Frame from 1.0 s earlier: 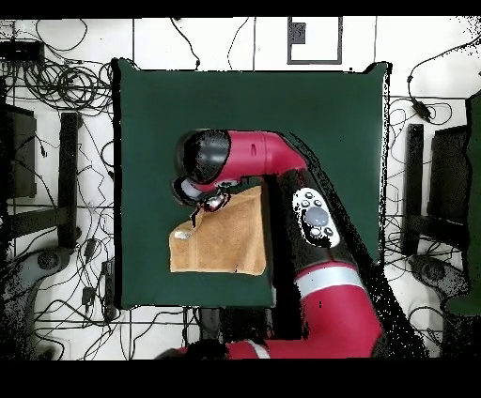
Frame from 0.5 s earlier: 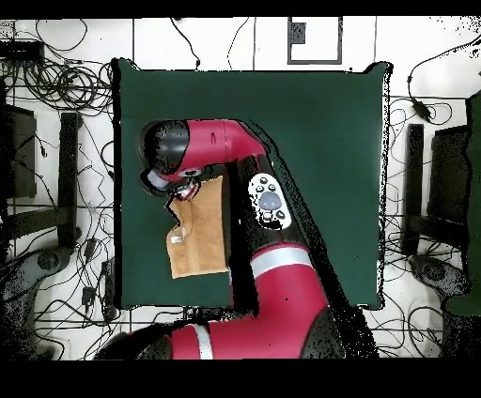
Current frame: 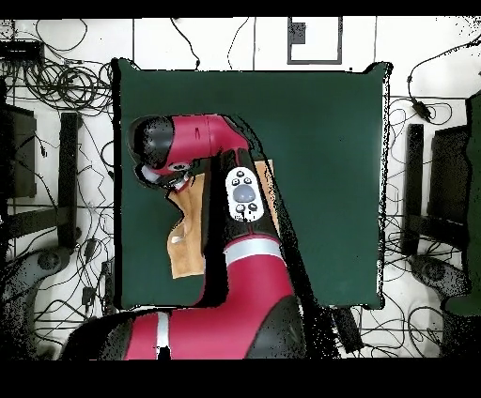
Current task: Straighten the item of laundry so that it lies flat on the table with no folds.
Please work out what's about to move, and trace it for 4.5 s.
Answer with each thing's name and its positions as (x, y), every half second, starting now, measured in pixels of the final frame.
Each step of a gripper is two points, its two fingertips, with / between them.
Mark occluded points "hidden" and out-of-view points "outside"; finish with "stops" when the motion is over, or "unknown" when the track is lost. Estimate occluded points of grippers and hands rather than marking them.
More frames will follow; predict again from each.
gripper: (179, 186)/(179, 186) (181, 174)/(181, 174) (178, 168)/(178, 168) (178, 168)/(178, 168) (178, 166)/(179, 170) (178, 164)/(182, 176) (176, 163)/(181, 175) (188, 159)/(194, 172) (252, 170)/(259, 185) (319, 209)/(327, 223)

